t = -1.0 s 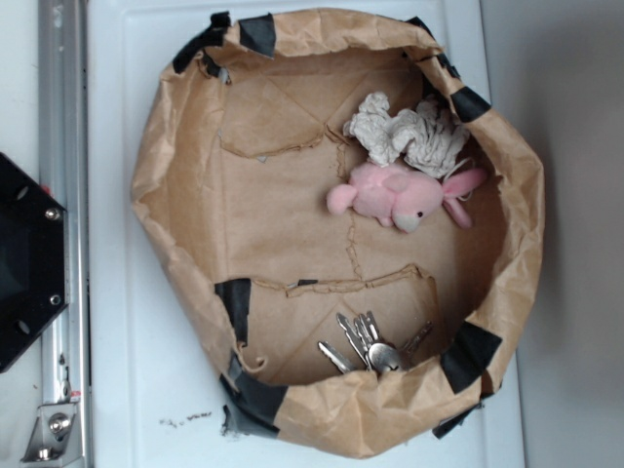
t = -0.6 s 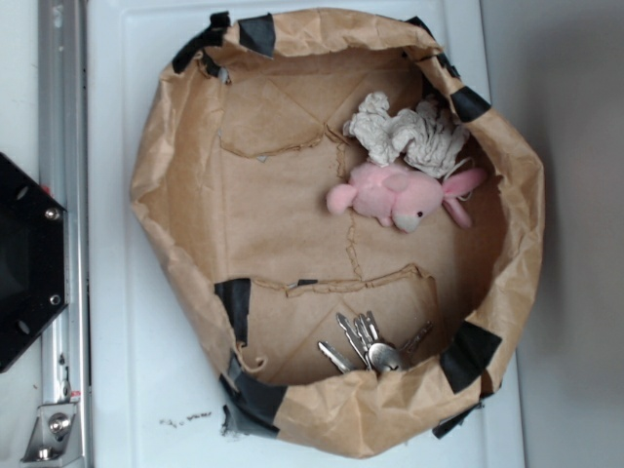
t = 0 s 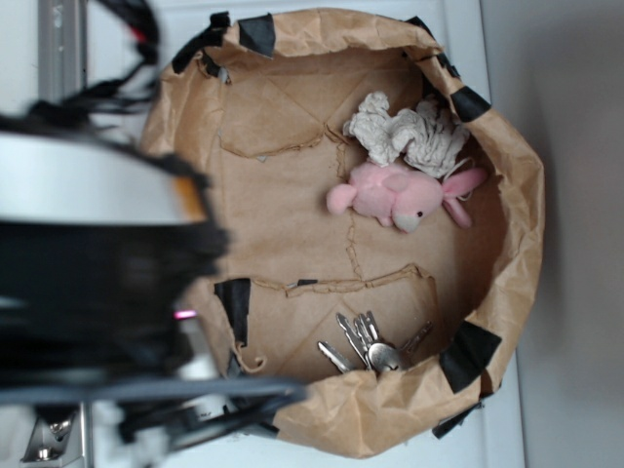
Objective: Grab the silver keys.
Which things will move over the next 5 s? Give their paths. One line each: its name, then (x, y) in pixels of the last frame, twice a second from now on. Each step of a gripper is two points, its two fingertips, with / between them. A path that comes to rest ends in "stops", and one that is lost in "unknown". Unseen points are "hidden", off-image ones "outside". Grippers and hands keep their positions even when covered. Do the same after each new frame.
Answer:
robot's right gripper: (144, 224)/(183, 357) (259, 179)/(322, 277) (277, 208)/(331, 295) (260, 201)/(312, 278) (243, 187)/(295, 266) (266, 189)/(323, 261) (368, 271)/(431, 340) (392, 290)/(456, 360) (348, 276)/(405, 351) (325, 260)/(381, 330) (323, 238)/(378, 305)

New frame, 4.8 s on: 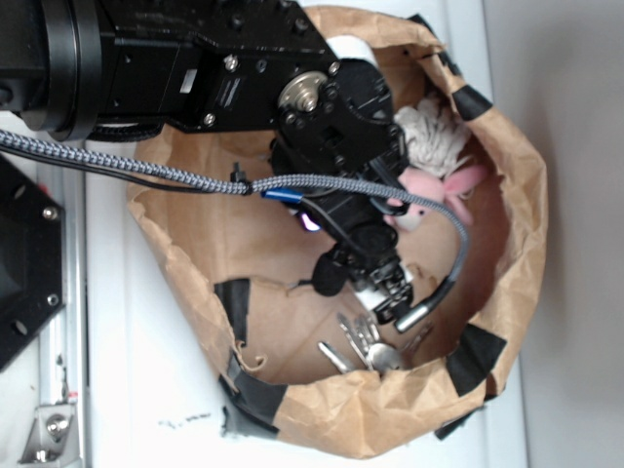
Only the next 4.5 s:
robot's right gripper: (326, 235)/(381, 302) (329, 257)/(386, 325) (336, 291)/(389, 362) (341, 319)/(389, 392) (344, 335)/(392, 408) (351, 350)/(396, 425) (351, 366)/(387, 430) (358, 381)/(373, 409) (374, 333)/(389, 352) (334, 251)/(351, 271)

